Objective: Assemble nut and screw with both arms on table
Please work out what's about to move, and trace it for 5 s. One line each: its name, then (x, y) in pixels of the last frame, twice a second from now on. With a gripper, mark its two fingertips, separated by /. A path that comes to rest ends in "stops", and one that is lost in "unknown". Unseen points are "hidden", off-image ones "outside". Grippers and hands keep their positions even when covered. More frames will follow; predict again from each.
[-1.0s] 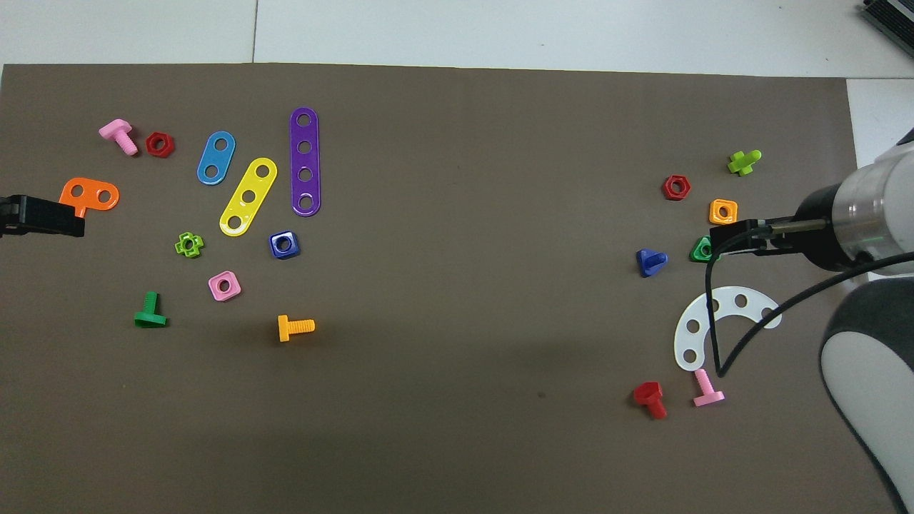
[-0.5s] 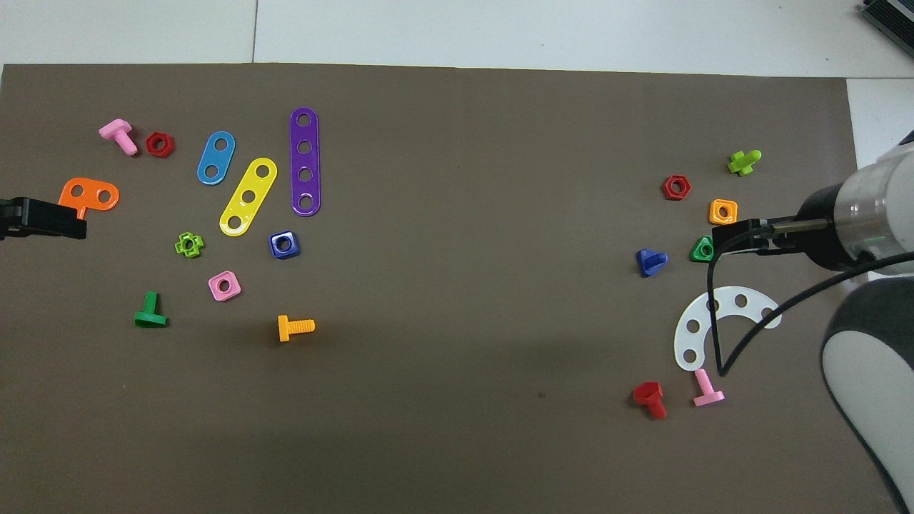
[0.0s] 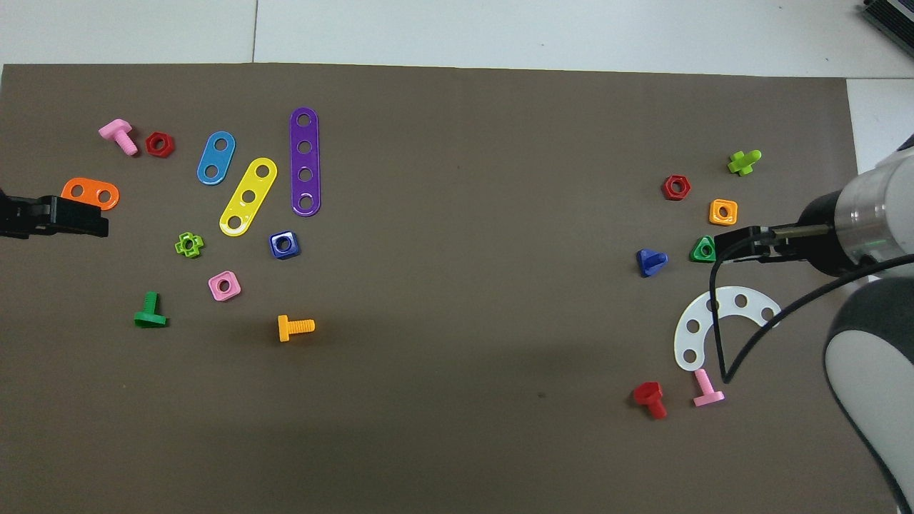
blue square nut: (284, 244) (284, 244) (284, 244) (284, 244) (284, 244) (284, 245) (278, 241) (272, 219) (302, 204) (333, 196) (366, 192)
blue screw: (651, 261) (651, 261) (651, 261) (651, 261) (652, 262) (653, 263) (654, 264) (641, 264) (571, 260) (494, 262) hidden
robot's left gripper: (97, 225)/(22, 229) (135, 214)/(63, 220) (229, 204)/(174, 214) (261, 218)/(216, 231) (288, 220)/(247, 231) (297, 233)/(263, 242) (287, 232)/(263, 237) (273, 193)/(246, 199) (317, 189)/(291, 196) (342, 179)/(317, 188) (377, 179)/(352, 188)
robot's right gripper: (798, 251)/(722, 253) (772, 249)/(706, 251) (729, 243)/(673, 244) (697, 234)/(649, 235) (675, 247)/(635, 248) (671, 249)/(636, 251) (664, 250)/(644, 252) (652, 248)/(643, 249) (576, 247)/(567, 247) (501, 249)/(491, 248) (477, 259)/(467, 258)

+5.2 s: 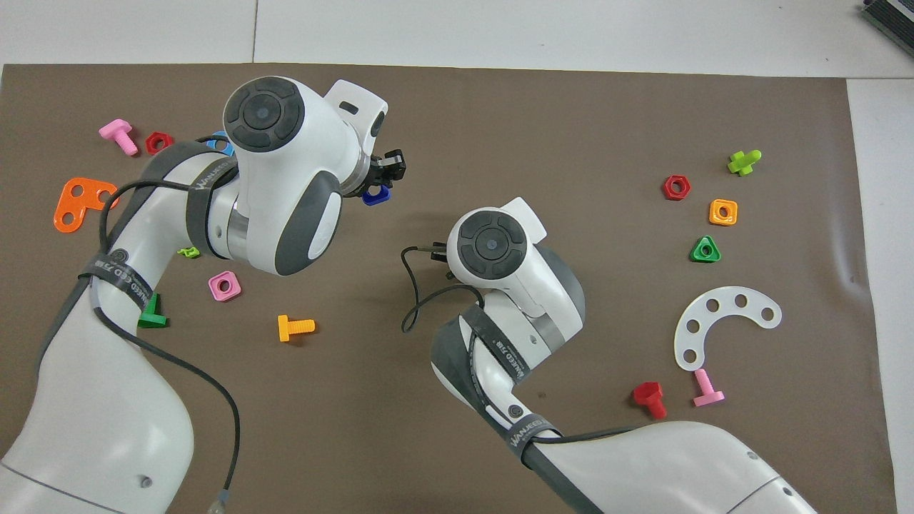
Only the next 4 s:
blue square nut: (376, 191) (383, 192) (428, 212) hidden hidden hidden (464, 268) stops
robot's left gripper: (384, 178)/(359, 186) (398, 179)/(373, 187) (454, 205)/(429, 211) (479, 242)/(454, 246) (480, 253)/(456, 256) (476, 259)/(452, 263) (483, 250)/(440, 257) (358, 193)/(297, 202) (148, 242)/(82, 246)
robot's right gripper: (479, 261)/(467, 259) (529, 246)/(478, 234) (618, 214)/(559, 196) (729, 216)/(659, 203) (802, 218)/(729, 213) (814, 217)/(740, 216) (812, 220)/(738, 221) (810, 221)/(736, 223) (804, 225)/(730, 228)

